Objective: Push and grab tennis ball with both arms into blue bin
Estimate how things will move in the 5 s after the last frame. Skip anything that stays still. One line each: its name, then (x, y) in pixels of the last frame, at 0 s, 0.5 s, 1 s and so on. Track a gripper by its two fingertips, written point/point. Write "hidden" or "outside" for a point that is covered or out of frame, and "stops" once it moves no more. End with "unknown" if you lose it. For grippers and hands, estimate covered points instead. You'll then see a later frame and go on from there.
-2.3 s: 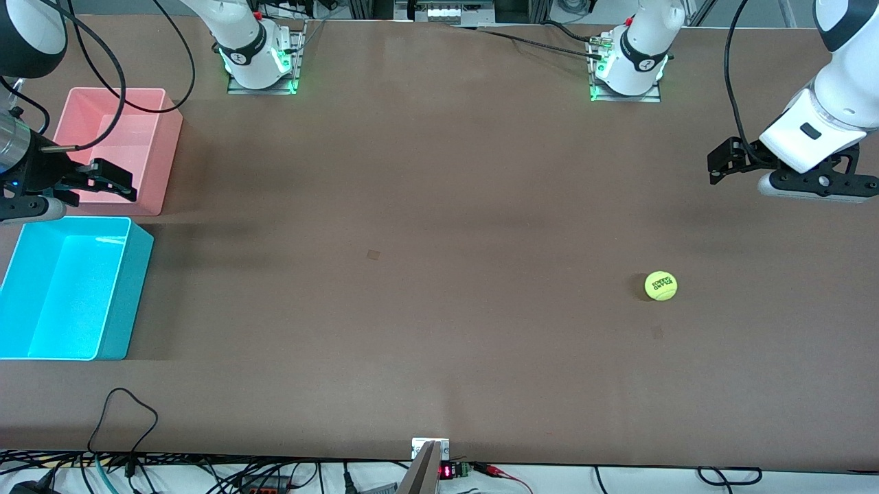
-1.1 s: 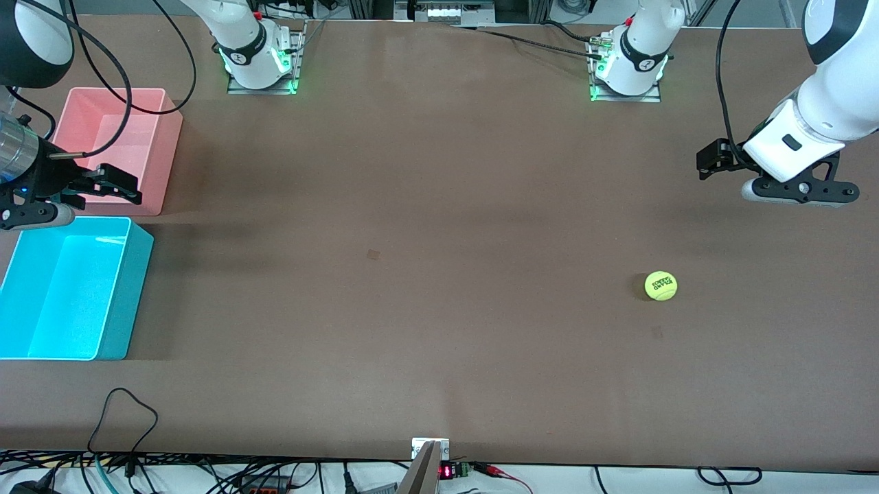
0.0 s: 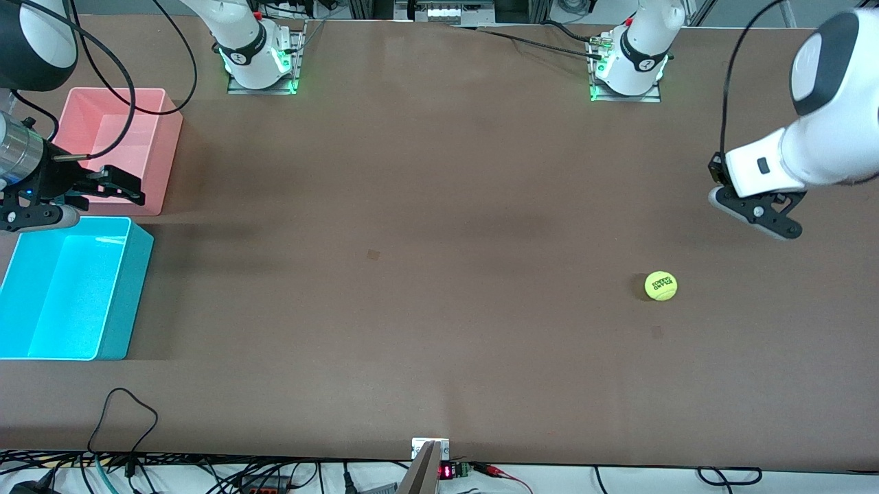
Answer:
yellow tennis ball: (661, 285) (661, 285) (661, 285) (661, 285) (659, 285) (584, 280) (500, 267) (429, 252) (374, 236) (334, 220) (308, 208)
robot's left gripper: (722, 189)/(722, 189) (737, 248)/(737, 248) (736, 286)/(736, 286) (717, 281)/(717, 281) (684, 285)/(684, 285) (614, 283)/(614, 283) (627, 278)/(627, 278) (669, 266)/(669, 266) (712, 250)/(712, 251) (730, 206)/(752, 234) (750, 189)/(800, 213)
robot's right gripper: (90, 206)/(142, 200) (93, 207)/(144, 202) (100, 211)/(150, 206) (111, 215)/(160, 209) (113, 216)/(162, 210) (114, 216)/(162, 210) (115, 216)/(163, 210) (118, 218)/(166, 211) (121, 218)/(168, 212) (122, 217)/(169, 211) (132, 207)/(179, 200)

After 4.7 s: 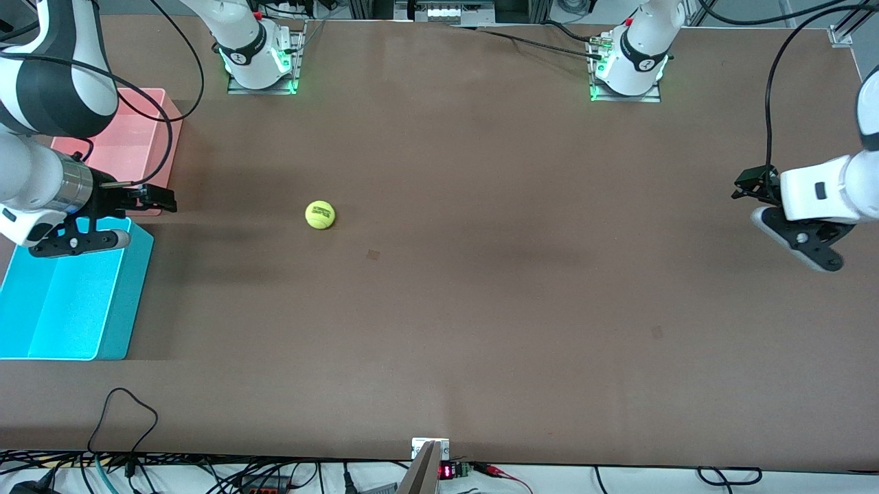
yellow tennis ball: (320, 214) (299, 203) stops
robot's left gripper: (737, 194)/(778, 225) (755, 189)/(811, 201) (757, 206)/(811, 201) (754, 183)/(809, 182) (756, 186)/(810, 185) (755, 187)/(810, 186) (754, 187)/(809, 186) (755, 187)/(809, 186) (751, 182)/(805, 182) (746, 179)/(799, 180) (738, 172)/(793, 174)
robot's right gripper: (126, 213)/(173, 207) (146, 206)/(192, 198) (191, 213)/(232, 205) (225, 208)/(263, 202) (258, 202)/(294, 200) (272, 202)/(308, 201) (279, 201)/(314, 200) stops

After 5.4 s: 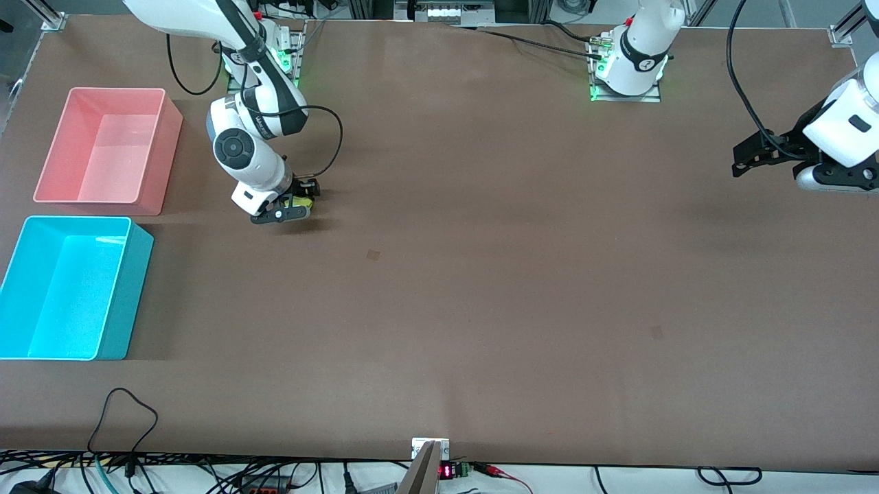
yellow tennis ball: (298, 202) (281, 211) (191, 224) (114, 229) (67, 233) (88, 244) stops
robot's right gripper: (287, 201)/(311, 198) (270, 212)/(295, 209) (179, 227)/(208, 224) (86, 231)/(118, 229) (57, 234)/(87, 233) (80, 245)/(106, 244) (85, 245)/(110, 245) (73, 257)/(109, 255) (25, 257)/(69, 252) (41, 212)/(96, 199) (72, 154)/(129, 145)

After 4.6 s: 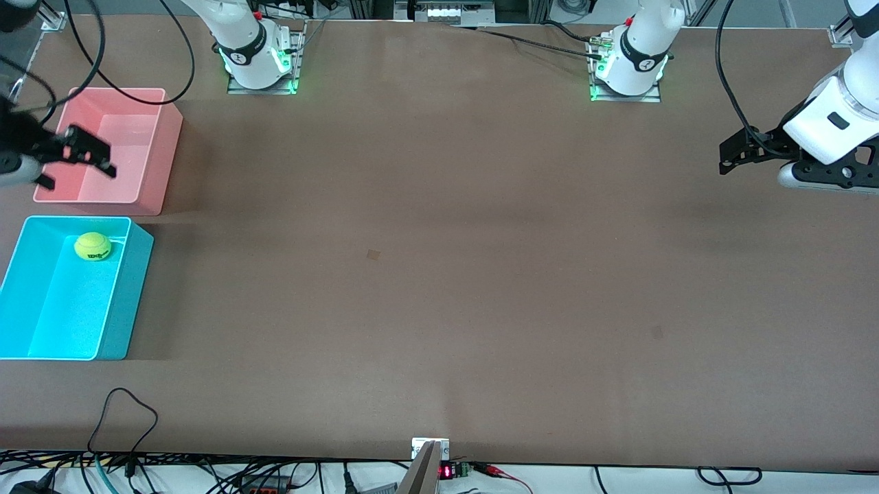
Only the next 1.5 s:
robot's right gripper: (56, 188)/(112, 177) (71, 157)/(128, 149) (68, 180)/(126, 174) (66, 179)/(124, 172)

